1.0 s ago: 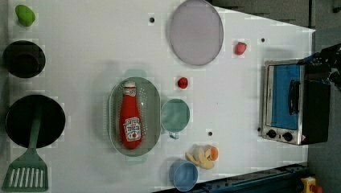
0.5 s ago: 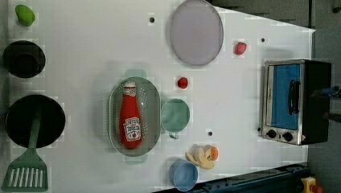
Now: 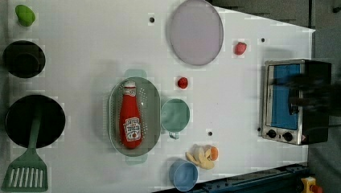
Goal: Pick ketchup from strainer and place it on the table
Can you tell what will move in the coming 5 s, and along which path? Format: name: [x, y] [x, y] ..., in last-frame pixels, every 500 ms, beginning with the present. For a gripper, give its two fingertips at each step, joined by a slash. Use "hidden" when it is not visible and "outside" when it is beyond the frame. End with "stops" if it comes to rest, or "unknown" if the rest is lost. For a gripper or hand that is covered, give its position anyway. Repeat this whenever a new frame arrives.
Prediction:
red ketchup bottle: [130, 117] [130, 117] [130, 117] [130, 117] [130, 117] [129, 116] [136, 115] [151, 101] [193, 74] [239, 60] [268, 64]
black robot gripper: [271, 82]/[290, 101] [223, 100]/[243, 113] [176, 118]/[195, 125] [128, 136]/[148, 137] [123, 135]/[143, 136] [120, 133]/[138, 134] [126, 132]/[142, 134] [137, 118]/[156, 122] [178, 88]/[197, 96] [226, 69]/[243, 80] [258, 72]/[275, 81]

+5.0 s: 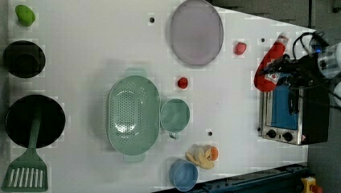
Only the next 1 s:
red ketchup bottle: [271, 65] [246, 78] [227, 91]
black robot gripper: [261, 73]/[278, 82] [237, 86]/[251, 93] [222, 94]/[237, 102]

